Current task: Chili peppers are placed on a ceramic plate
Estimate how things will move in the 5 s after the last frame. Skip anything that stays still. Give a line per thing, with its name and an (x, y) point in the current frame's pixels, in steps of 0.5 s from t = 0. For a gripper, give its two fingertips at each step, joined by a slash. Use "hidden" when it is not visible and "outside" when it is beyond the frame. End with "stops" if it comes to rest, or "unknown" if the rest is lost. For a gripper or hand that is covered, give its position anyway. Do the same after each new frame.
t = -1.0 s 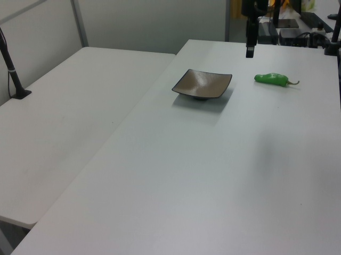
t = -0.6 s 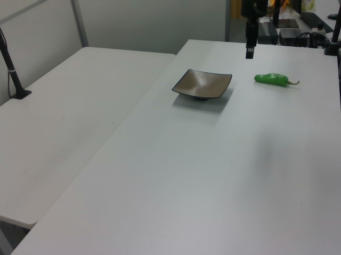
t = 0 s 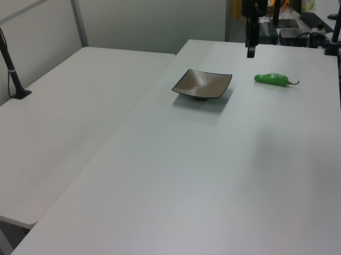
green chili pepper: (273, 80) (273, 80) (273, 80) (273, 80) (273, 80) (273, 80) (273, 80) (273, 81) (273, 79) (271, 65) (264, 49)
gripper: (248, 47)/(250, 57) (262, 31)/(265, 39) (275, 37)/(273, 44) (278, 51)/(274, 59) (276, 68)/(272, 76) (274, 75)/(270, 83) (274, 77)/(271, 85) (274, 80)/(271, 85) (273, 81)/(272, 85) (272, 70)/(271, 74) (267, 48)/(266, 51)

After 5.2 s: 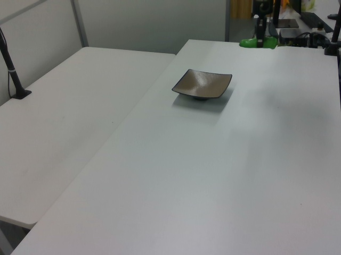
green chili pepper: (261, 43) (243, 45) (223, 50) (208, 61) (197, 72) (194, 77) (194, 78) (194, 80) stops
gripper: (261, 45)/(260, 48) (241, 46)/(240, 49) (223, 50)/(221, 54) (208, 62)/(205, 65) (197, 71)/(193, 75) (196, 77)/(192, 80) (196, 78)/(192, 81) (198, 77)/(191, 82) (197, 75)/(189, 82) (214, 51)/(206, 58) (256, 24)/(250, 30)

